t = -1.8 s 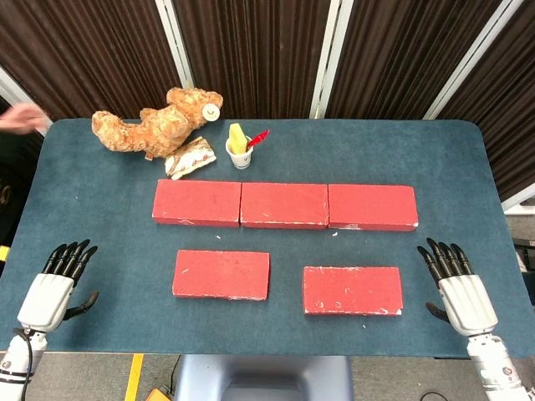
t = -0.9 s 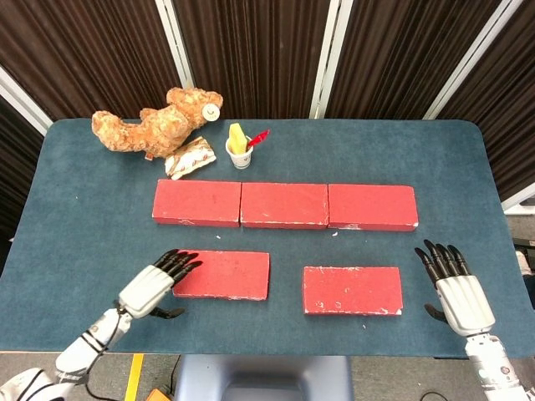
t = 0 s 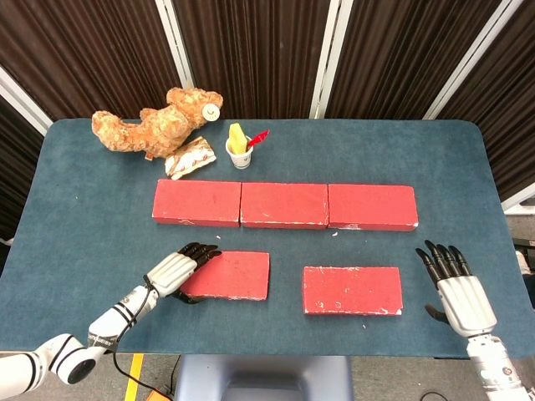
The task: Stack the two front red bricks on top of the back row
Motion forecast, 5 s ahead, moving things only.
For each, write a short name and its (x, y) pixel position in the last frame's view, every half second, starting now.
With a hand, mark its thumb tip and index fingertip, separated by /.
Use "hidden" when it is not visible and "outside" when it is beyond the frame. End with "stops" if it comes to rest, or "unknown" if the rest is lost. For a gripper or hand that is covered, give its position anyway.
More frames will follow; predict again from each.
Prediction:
red brick: (222, 275) (222, 270) (226, 251) (232, 211) (243, 201) (246, 198) (243, 197) (240, 197) stops
left robot hand: (201, 300)/(222, 252) (201, 295)/(219, 247) (205, 276)/(221, 226) (210, 237)/(226, 187) (223, 224)/(238, 177) (226, 220)/(242, 174) (224, 218)/(239, 173) (222, 218)/(236, 174) (220, 219)/(236, 176) (221, 224)/(238, 178) (150, 270)/(158, 221)
right robot hand: (425, 306)/(416, 249) (427, 306)/(418, 248) (429, 305)/(420, 247) (433, 301)/(427, 243) (437, 296)/(434, 238) (443, 296)/(441, 238) (446, 296)/(446, 238) (449, 296)/(449, 237) (449, 295)/(449, 236) (444, 295)/(443, 236) (391, 320)/(375, 263)

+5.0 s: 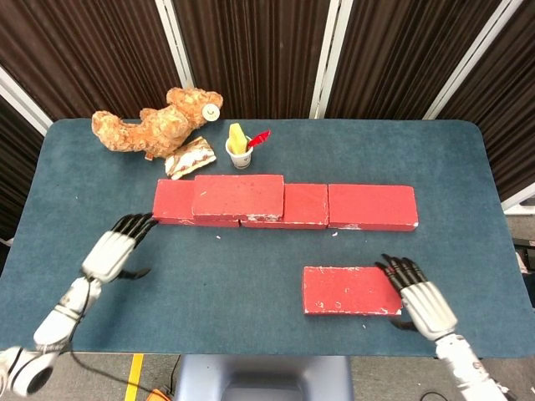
red brick with white chips: (352, 291) (352, 291) (350, 287) (350, 277) (356, 223) (354, 188) (344, 192) (337, 198) (332, 199) (328, 201) (326, 204)
left robot hand: (150, 270)/(158, 221) (131, 287)/(137, 238) (127, 288)/(132, 239) (121, 290)/(126, 241) (104, 290)/(101, 241) (94, 281)/(89, 232) stops
right robot hand: (391, 320)/(375, 263) (363, 320)/(343, 267) (358, 313)/(338, 263) (355, 302)/(336, 253) (361, 250)/(343, 199) (357, 215)/(340, 164) (348, 217)/(330, 169) (340, 221)/(324, 175) (336, 223)/(319, 176) (331, 225)/(315, 177) (328, 228)/(313, 177)

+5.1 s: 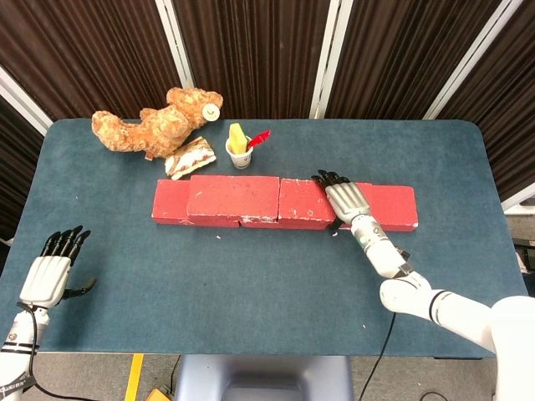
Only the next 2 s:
right robot hand: (328, 228)/(312, 177) (329, 227)/(310, 176) (330, 227)/(312, 175) (378, 226)/(367, 168) (428, 273)/(427, 216)

